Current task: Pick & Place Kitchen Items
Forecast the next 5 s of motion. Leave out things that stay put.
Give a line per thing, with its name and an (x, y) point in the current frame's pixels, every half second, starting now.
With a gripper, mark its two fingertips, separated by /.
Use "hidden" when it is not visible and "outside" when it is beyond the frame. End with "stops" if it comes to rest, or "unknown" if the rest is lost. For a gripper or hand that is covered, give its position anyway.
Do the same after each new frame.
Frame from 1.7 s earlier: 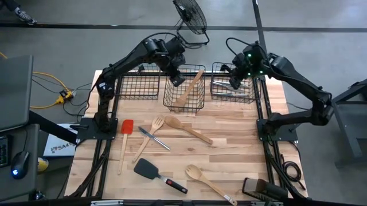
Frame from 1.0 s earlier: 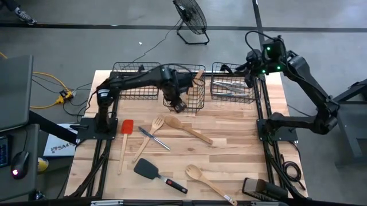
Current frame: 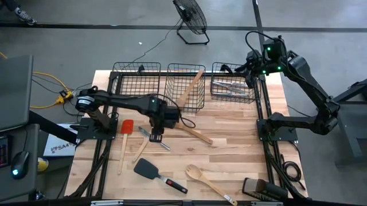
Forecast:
metal table knife: (154, 138) (154, 138) (154, 138) (154, 138) (154, 138) (156, 139) (157, 140) (164, 138) (179, 127) (196, 106) (200, 94)
robot's left gripper: (161, 129)/(160, 132) (162, 135)/(160, 141) (158, 134)/(154, 141) (158, 133)/(154, 139) (158, 135)/(155, 139) (157, 138)/(156, 139) (157, 140)/(157, 141) (163, 138)/(163, 139) (180, 125)/(179, 127) (198, 103)/(198, 105) (204, 90)/(204, 92)
robot's right gripper: (233, 73)/(234, 71) (233, 73)/(234, 71) (233, 73)/(234, 71) (234, 71)/(235, 69) (234, 71)/(235, 69) (234, 71)/(235, 69) (234, 71)/(235, 69) (234, 71)/(235, 69) (232, 75)/(232, 73) (231, 76)/(231, 74) (229, 81)/(228, 75)

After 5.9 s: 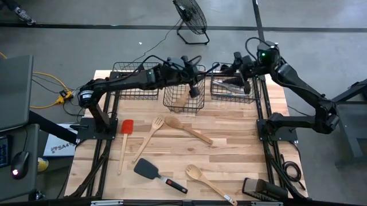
metal table knife: (207, 73) (210, 74) (211, 73) (215, 71) (221, 66) (226, 64) (230, 67) (233, 73) (235, 80) (235, 83) (236, 86)
robot's left gripper: (205, 72)/(206, 74) (212, 73)/(212, 74) (212, 73)/(213, 74) (212, 73)/(213, 74) (203, 67)/(206, 74) (180, 57)/(182, 63) (168, 49)/(170, 52) (159, 50)/(161, 53) (159, 53)/(160, 56) (158, 55)/(159, 58) (158, 57)/(159, 60)
robot's right gripper: (222, 81)/(220, 74) (218, 76)/(216, 69) (212, 73)/(210, 66) (211, 68)/(211, 68) (214, 62)/(214, 61) (218, 54)/(218, 53) (222, 57)/(223, 57) (224, 63)/(225, 63) (226, 71)/(226, 70) (226, 75)/(226, 75) (227, 81)/(228, 80)

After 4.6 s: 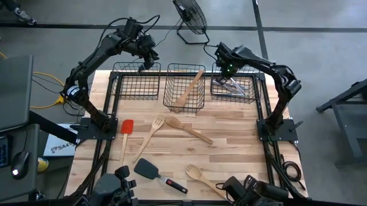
robot's left gripper: (158, 55)/(159, 58) (158, 57)/(159, 60) (158, 57)/(159, 60) (158, 57)/(159, 60) (155, 61)/(157, 64) (153, 74)/(155, 76) (148, 92)/(150, 94) (146, 97)/(149, 100) (131, 122)/(135, 123) (127, 138)/(132, 138) (122, 140)/(131, 141)
robot's right gripper: (226, 77)/(226, 76) (227, 82)/(228, 81) (228, 85)/(228, 84) (226, 85)/(228, 83) (220, 80)/(222, 78) (208, 68)/(209, 65) (211, 67)/(212, 63) stops

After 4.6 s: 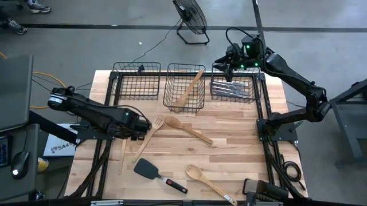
red spatula with wooden handle: (124, 145) (124, 145) (126, 143) (129, 141) (129, 142) (130, 142) (130, 143) (131, 144) (131, 144) (135, 142) (135, 142)
robot's left gripper: (125, 138)/(131, 139) (122, 141)/(131, 142) (124, 141)/(131, 142) (127, 142)/(130, 142) (129, 140)/(132, 141) (130, 140)/(133, 141) (131, 140)/(134, 141) (132, 140)/(135, 141) (132, 140)/(134, 141) (136, 139)/(136, 139) (135, 139)/(136, 139)

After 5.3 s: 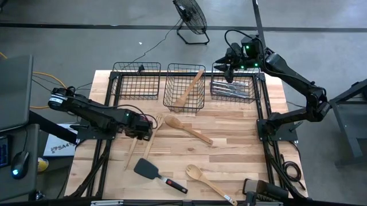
red spatula with wooden handle: (135, 142) (135, 142) (140, 141) (139, 141) (136, 140) (142, 119) (144, 89) (137, 67) (134, 68) (135, 72) (135, 76)
robot's left gripper: (137, 136)/(140, 137) (134, 132)/(141, 134) (135, 136)/(140, 138) (136, 136)/(138, 137) (137, 133)/(139, 133) (144, 114)/(146, 115) (145, 84)/(147, 86) (139, 57)/(141, 59) (138, 63)/(140, 65) (137, 68)/(139, 70) (139, 71)/(140, 73)

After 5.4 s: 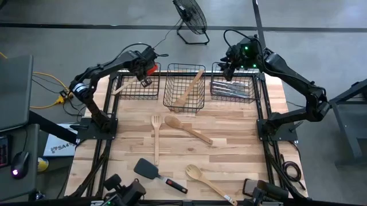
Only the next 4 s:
red spatula with wooden handle: (136, 78) (138, 83) (139, 88) stops
robot's left gripper: (139, 74)/(140, 76) (140, 74)/(142, 77) (137, 76)/(140, 80) (137, 73)/(140, 77) (142, 76)/(147, 79) (153, 93)/(157, 97) (153, 106)/(158, 111) (155, 134)/(155, 140) (162, 158)/(157, 166)
robot's right gripper: (218, 64)/(220, 61) (218, 64)/(220, 61) (218, 64)/(220, 61) (218, 65)/(220, 61) (216, 67)/(218, 63) (216, 71)/(217, 68) (217, 74)/(218, 70) (219, 77)/(220, 73) (221, 81)/(222, 77)

